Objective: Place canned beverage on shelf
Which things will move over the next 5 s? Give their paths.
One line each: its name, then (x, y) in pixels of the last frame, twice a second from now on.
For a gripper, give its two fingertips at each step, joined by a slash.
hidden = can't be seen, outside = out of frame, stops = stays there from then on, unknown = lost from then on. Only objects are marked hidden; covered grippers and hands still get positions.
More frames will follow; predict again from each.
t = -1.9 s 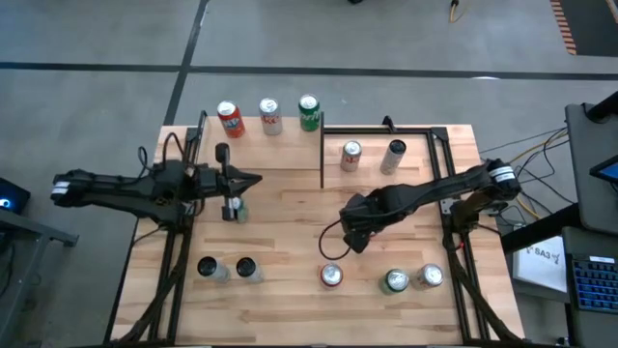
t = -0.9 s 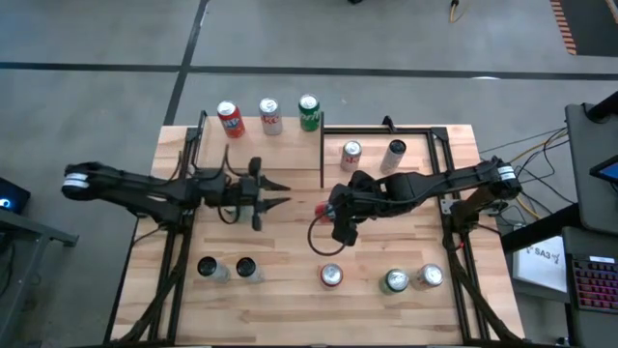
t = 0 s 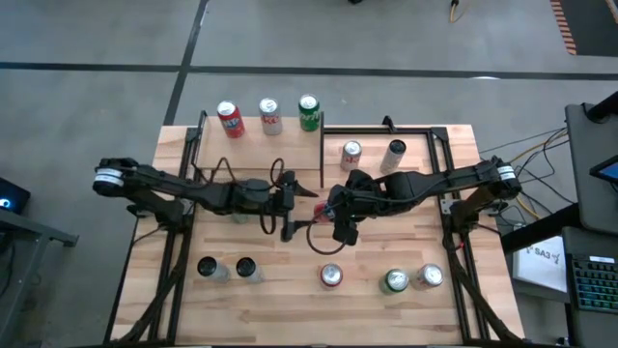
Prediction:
red soda can: (327, 212) (324, 213) (317, 212) (314, 208) (306, 200) (275, 188) (274, 181) (272, 174) (271, 173) (268, 179) (272, 173)
robot's left gripper: (318, 197)/(317, 221) (326, 202)/(325, 226) (326, 203)/(325, 226) (324, 198)/(325, 218) (308, 188)/(312, 209) (279, 177)/(284, 198) (274, 166)/(283, 186) stops
robot's right gripper: (332, 218)/(337, 199) (329, 219)/(334, 200) (321, 218)/(325, 199) (320, 219)/(326, 193) (323, 205)/(330, 175) (307, 210)/(314, 179) (284, 194)/(297, 168) (266, 187)/(281, 162) (265, 181)/(276, 163) (265, 183)/(274, 165) (268, 176)/(278, 158)

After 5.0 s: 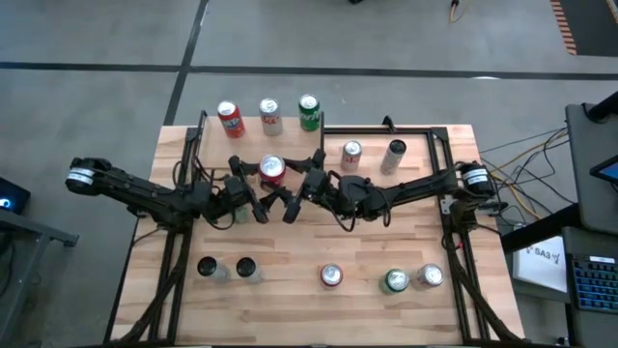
red soda can: (272, 173) (280, 159) (278, 139) (256, 144) (252, 146) (250, 148) (253, 149) stops
robot's left gripper: (273, 163)/(284, 186) (255, 155)/(267, 179) (222, 140)/(235, 160) (212, 138)/(221, 150) (209, 141)/(213, 147) stops
robot's right gripper: (268, 176)/(278, 158) (276, 161)/(287, 143) (273, 141)/(282, 126) (252, 146)/(258, 129) (245, 151)/(249, 134) (246, 147)/(252, 132) (247, 148)/(254, 132) (251, 150)/(258, 135) (252, 150)/(260, 135) (252, 150)/(261, 132) (254, 144)/(264, 125)

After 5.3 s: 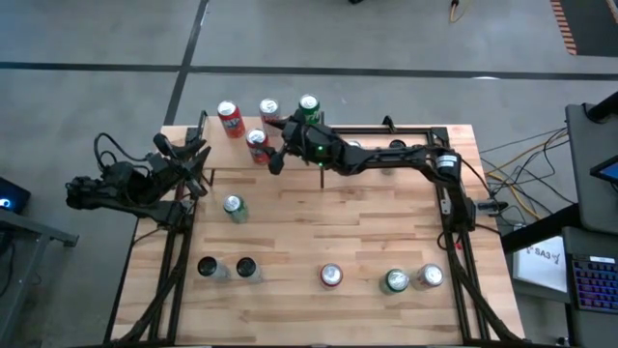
robot's left gripper: (207, 142)/(210, 147) (206, 142)/(210, 146) (207, 142)/(211, 147) (240, 160)/(240, 161) (264, 146)/(264, 146) (261, 138)/(261, 138) (260, 137)/(260, 137) (259, 138)/(259, 138) (258, 138)/(258, 138) (257, 140)/(257, 140) (254, 135)/(254, 135)
robot's right gripper: (255, 139)/(265, 121) (259, 149)/(268, 131) (268, 147)/(269, 146) (293, 149)/(293, 149) (318, 153)/(318, 153) (331, 163)/(331, 162) (339, 168)/(339, 168) stops

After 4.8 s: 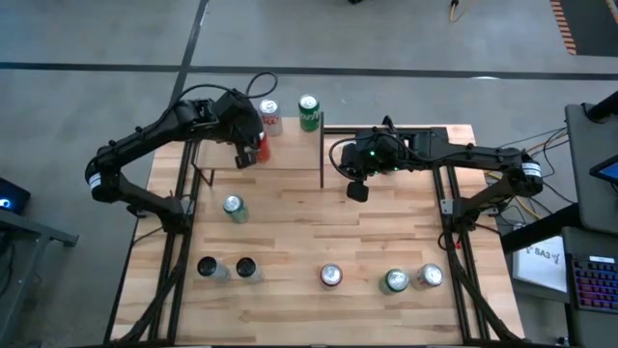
robot's left gripper: (255, 137)/(255, 137) (253, 135)/(253, 135) (246, 123)/(246, 123) (244, 130)/(244, 130) (243, 134)/(243, 134) (243, 134)/(243, 134) (246, 131)/(246, 131) (266, 136)/(266, 136) (266, 133)/(266, 133) (264, 136)/(264, 136) (261, 134)/(261, 134)

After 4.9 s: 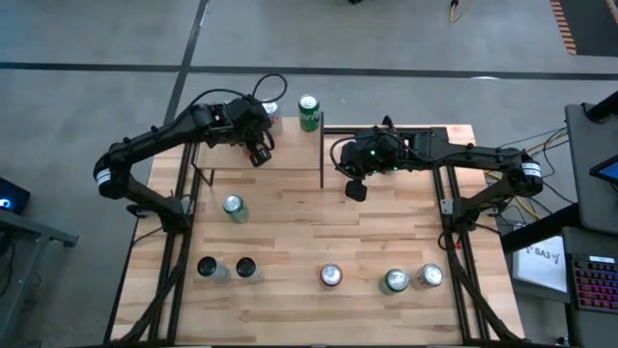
red soda can: (248, 140) (247, 140) (247, 140) (246, 140) (242, 141) (239, 141) (236, 140) stops
robot's left gripper: (261, 134)/(261, 134) (258, 136)/(258, 136) (264, 128)/(264, 128) (259, 126)/(259, 126) (253, 131)/(253, 131) (251, 130)/(251, 130) (245, 127)/(245, 127) (253, 134)/(253, 134) (252, 132)/(252, 132) (249, 134)/(249, 134) (246, 133)/(246, 133)

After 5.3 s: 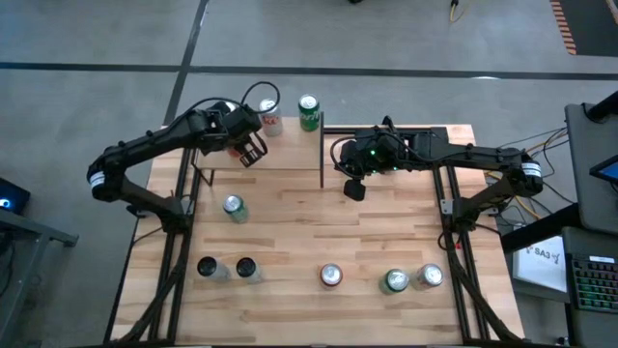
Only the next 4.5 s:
robot's left gripper: (244, 133)/(244, 133) (243, 133)/(243, 133) (239, 132)/(239, 132) (237, 132)/(237, 132) (212, 147)/(212, 147) (218, 149)/(218, 149) (219, 142)/(219, 142) (219, 138)/(219, 138) (220, 137)/(220, 137) (233, 142)/(233, 142)

